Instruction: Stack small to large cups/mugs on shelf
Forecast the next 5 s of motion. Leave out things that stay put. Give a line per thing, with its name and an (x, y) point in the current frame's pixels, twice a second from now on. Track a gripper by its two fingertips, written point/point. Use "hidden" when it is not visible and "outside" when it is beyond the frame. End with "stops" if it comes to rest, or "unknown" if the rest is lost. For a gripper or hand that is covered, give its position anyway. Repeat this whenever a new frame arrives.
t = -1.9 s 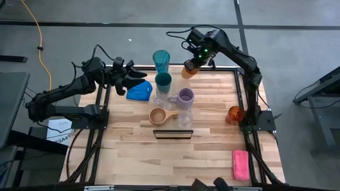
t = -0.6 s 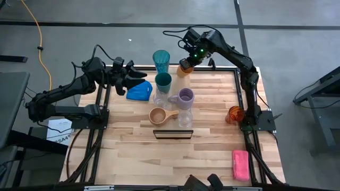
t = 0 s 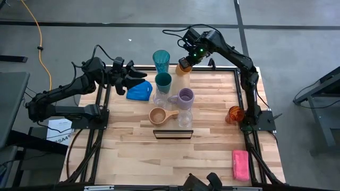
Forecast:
robot's right gripper: (189, 66)/(189, 66) (190, 67)/(190, 67) (190, 67)/(190, 67) (188, 67)/(190, 65) (183, 63)/(187, 62) (181, 61)/(185, 59) (185, 56)/(189, 54) (207, 64)/(210, 61) (212, 87)/(213, 83) (208, 88)/(208, 84) (208, 96)/(209, 92)

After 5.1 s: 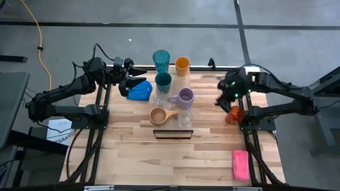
translucent orange tumbler: (234, 115) (234, 115) hidden hidden hidden hidden (185, 78) (188, 76) (211, 70) (225, 79) (229, 83)
robot's right gripper: (213, 104)/(215, 100) (235, 124)/(237, 118) (233, 122)/(236, 115) (230, 125)/(232, 121) (226, 116)/(227, 116) (205, 78)/(205, 78) (188, 83)/(188, 83) (190, 82)/(190, 82) (210, 78)/(210, 78) (220, 83)/(220, 83) (224, 86)/(224, 86)

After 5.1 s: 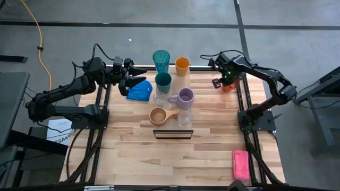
small opaque orange cup: (182, 66) (182, 66) (182, 66) (182, 66) (182, 66) (182, 66) (182, 66) (182, 66) (183, 67) (185, 70) (185, 75)
robot's right gripper: (224, 86)/(224, 86) (223, 87)/(224, 86) (221, 87)/(226, 86) (216, 64)/(222, 62) (196, 65)/(196, 59) (192, 57)/(194, 53) (183, 59)/(189, 57) (185, 62)/(190, 60) (187, 62)/(189, 61) (189, 60)/(189, 60) (188, 70)/(188, 70)

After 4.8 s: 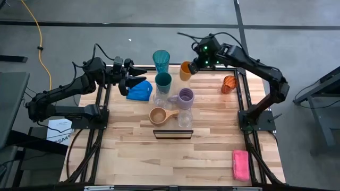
small opaque orange cup: (186, 71) (184, 80) (183, 82) stops
robot's right gripper: (191, 64)/(191, 64) (189, 73)/(189, 73) (186, 75)/(186, 75) (186, 76)/(186, 76) (186, 77)/(186, 77) (184, 77)/(186, 76) (188, 71)/(190, 70) (195, 73)/(196, 70) (196, 78)/(196, 75) (198, 78)/(198, 75) (212, 73)/(214, 72)

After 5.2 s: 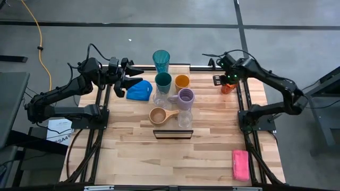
translucent orange tumbler: (229, 85) (229, 85) (229, 85) (228, 80) (227, 68) (226, 56) (206, 72) (206, 80) (202, 76) (193, 57) (189, 62)
robot's right gripper: (222, 83)/(225, 82) (236, 83)/(244, 85) (235, 83)/(241, 88) (233, 86)/(237, 90) (234, 86)/(235, 86) (233, 55)/(233, 55) (210, 67)/(210, 67) (209, 73)/(209, 72) (207, 70)/(207, 70) (200, 55)/(200, 55) (193, 61)/(193, 61)

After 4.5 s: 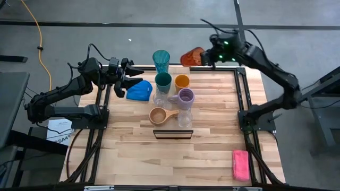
translucent orange tumbler: (193, 57) (189, 62) (185, 66) (185, 66) (184, 66) (183, 67) (183, 67) (183, 67) (182, 67) (180, 66) (180, 66)
robot's right gripper: (200, 55)/(200, 55) (193, 61)/(193, 61) (191, 64)/(191, 64) (190, 64)/(190, 64) (188, 63)/(190, 62) (185, 60)/(187, 60) (188, 55)/(190, 54) (199, 65)/(199, 65) (191, 68)/(191, 68) (189, 68)/(189, 68) (199, 84)/(199, 84)

